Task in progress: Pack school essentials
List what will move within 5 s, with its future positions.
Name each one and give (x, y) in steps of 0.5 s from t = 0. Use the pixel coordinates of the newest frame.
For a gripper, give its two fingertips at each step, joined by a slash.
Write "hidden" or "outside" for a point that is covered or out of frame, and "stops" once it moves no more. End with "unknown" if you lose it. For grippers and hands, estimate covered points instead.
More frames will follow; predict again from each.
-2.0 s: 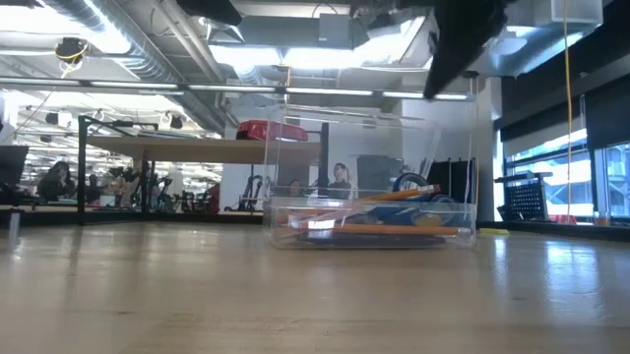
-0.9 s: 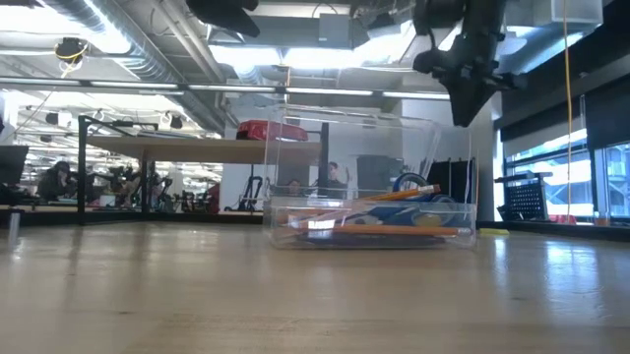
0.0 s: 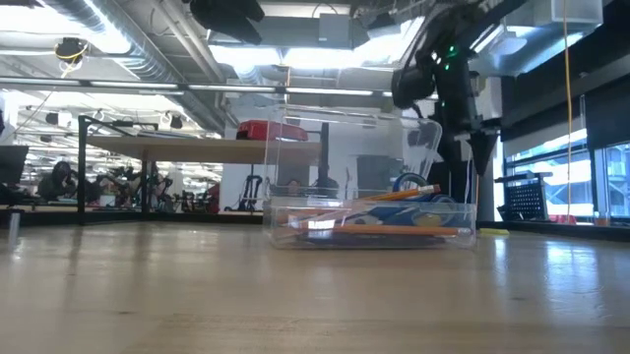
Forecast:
robot's right gripper: (457, 180)/(479, 175) (486, 206)/(507, 197) (479, 221)/(497, 213) (484, 221)/(502, 214) (486, 231)/(504, 224) (489, 233)/(505, 226) (492, 233)/(505, 226) (495, 231)/(505, 225) (483, 232)/(497, 225) (485, 230)/(499, 225) (464, 213)/(480, 209)

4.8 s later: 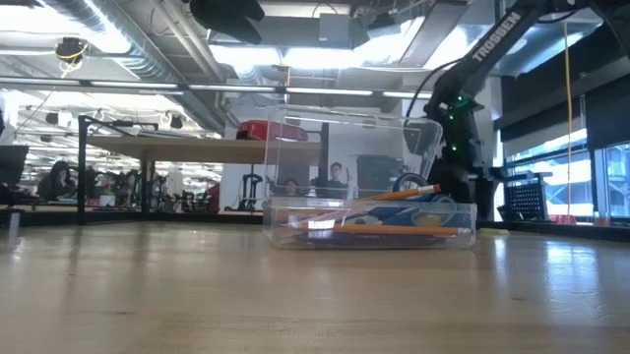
yellow eraser: (493, 232) (493, 232) (493, 232) (493, 232) (493, 232) (492, 232) (483, 231) (469, 233) (469, 233) (472, 233) (476, 233)
robot's right gripper: (468, 221)/(483, 218) (469, 201)/(486, 199) (487, 231)/(507, 228) (482, 231)/(501, 229) (474, 231)/(492, 230) (475, 232)/(491, 232) (472, 232)/(488, 234) (462, 203)/(476, 204) (468, 210)/(467, 209) (472, 230)/(466, 227) (472, 238)/(464, 234)

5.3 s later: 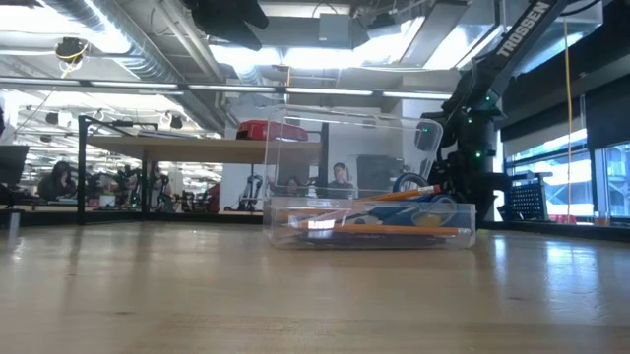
robot's left gripper: (261, 49)/(267, 28) (261, 49)/(267, 28) (261, 50)/(266, 29) (260, 50)/(266, 29) (260, 50)/(266, 29) (266, 50)/(262, 38) (269, 53)/(263, 47) stops
robot's right gripper: (470, 237)/(466, 236) (470, 237)/(469, 237) (476, 211)/(476, 211) (469, 181)/(469, 182) (481, 181)/(482, 182) (479, 180)/(483, 181) (478, 181)/(482, 181) (472, 180)/(476, 180) (478, 180)/(481, 181) (476, 204)/(499, 209) (466, 221)/(495, 229)

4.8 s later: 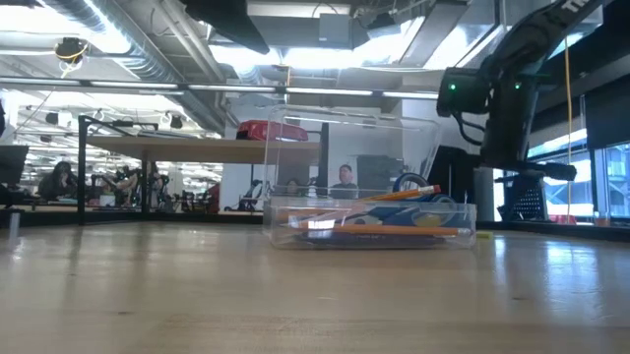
robot's right gripper: (472, 216)/(501, 223) (468, 230)/(498, 238) (470, 233)/(499, 240) (478, 236)/(488, 238) (479, 236)/(490, 239) (477, 235)/(488, 238) (477, 235)/(487, 237) (476, 231)/(484, 233) (478, 232)/(483, 233) (471, 231)/(490, 235) (466, 227)/(489, 232)

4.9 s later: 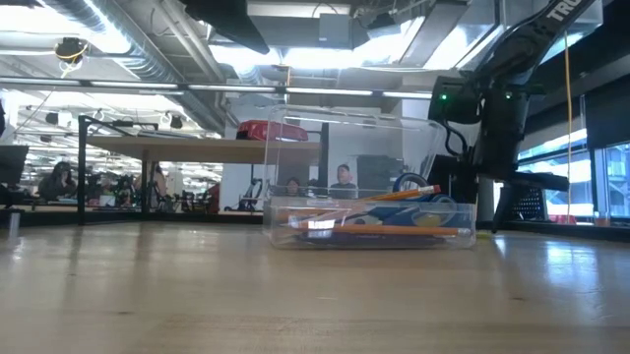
yellow eraser: (476, 235) (476, 235) (476, 235) (485, 235) (495, 236) (496, 236) (496, 236) (491, 233) (489, 222) (495, 191) (478, 169)
robot's right gripper: (467, 227)/(490, 232) (468, 237)/(491, 241) (471, 238)/(494, 243) (487, 243)/(512, 246) (496, 244)/(515, 246) (497, 244)/(510, 245) (496, 244)/(510, 245) (481, 231)/(493, 232) (483, 220)/(495, 222) (507, 186)/(517, 191) (499, 151)/(501, 161)

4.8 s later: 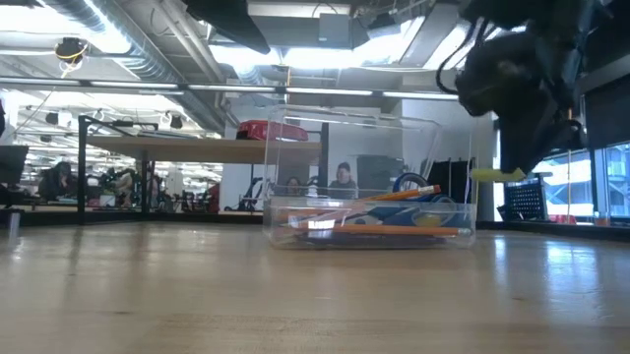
yellow eraser: (498, 175) (454, 163) (410, 151) (381, 148) (376, 153) (363, 190) (354, 206) (334, 207) (329, 207) stops
clear plastic pencil box: (366, 183) (362, 183) (359, 183) (354, 183) (350, 183) (350, 183) (340, 182) (327, 180) stops
orange pencil with red tip: (364, 204) (361, 204) (358, 204) (354, 205) (351, 206) (350, 204) (336, 204) (313, 205) (308, 206) stops
blue-handled scissors: (397, 206) (394, 207) (391, 207) (387, 207) (384, 207) (384, 208) (375, 208) (367, 208) stops
robot's left gripper: (269, 54)/(265, 46) (269, 54)/(265, 46) (269, 54)/(265, 46) (268, 54)/(265, 44) (269, 52)/(264, 42) (269, 52)/(264, 43) (269, 52)/(264, 43) (269, 52)/(264, 43) (268, 53)/(262, 44) (267, 55)/(253, 39) (263, 57)/(244, 36)
robot's right gripper: (508, 175)/(515, 182) (484, 134)/(482, 146) (430, 134)/(425, 142) (386, 161)/(385, 164) (384, 160)/(383, 164) (385, 159)/(382, 165) (393, 152)/(388, 164) (442, 106)/(422, 134) (437, 100)/(416, 123) (365, 180)/(356, 190) (351, 198)/(353, 202)

